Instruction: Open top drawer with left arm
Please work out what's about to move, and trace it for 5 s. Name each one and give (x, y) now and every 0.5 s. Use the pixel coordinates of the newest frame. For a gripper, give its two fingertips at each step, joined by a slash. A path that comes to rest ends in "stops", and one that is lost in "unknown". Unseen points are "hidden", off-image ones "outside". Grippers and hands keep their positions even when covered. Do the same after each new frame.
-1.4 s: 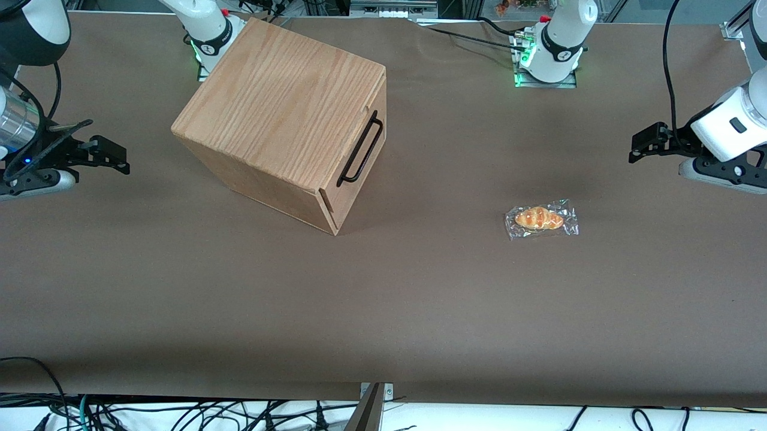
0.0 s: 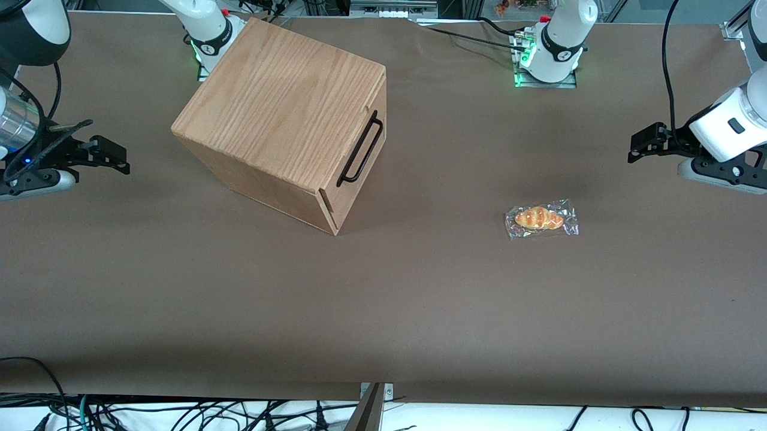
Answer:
wooden top drawer with black handle: (304, 125) (304, 125) (304, 125) (304, 125) (304, 125) (304, 125) (308, 126) (320, 131) (338, 138) (357, 146) (364, 150)
gripper: (630, 159)/(677, 169) (630, 159)/(676, 169) (562, 165)/(600, 173) (461, 153)/(496, 169) (391, 153)/(426, 167) (364, 153)/(398, 166) (364, 156)/(397, 168) (377, 171)/(411, 180) (398, 190)/(433, 198) (408, 196)/(442, 203) (414, 200)/(448, 207)

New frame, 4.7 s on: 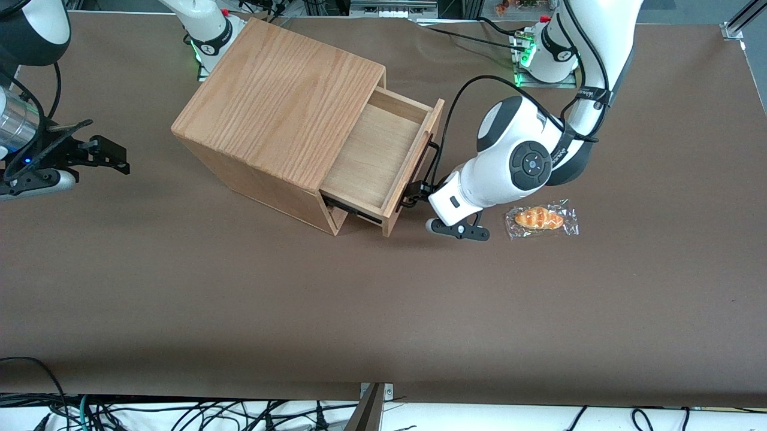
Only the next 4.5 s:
gripper: (411, 198)/(445, 205) (414, 200)/(448, 207) (417, 201)/(451, 208) (421, 201)/(456, 208) (446, 205)/(481, 209) (501, 216)/(537, 217) (560, 227)/(596, 231) (635, 192)/(677, 198) (645, 139)/(693, 151) (640, 136)/(690, 148)

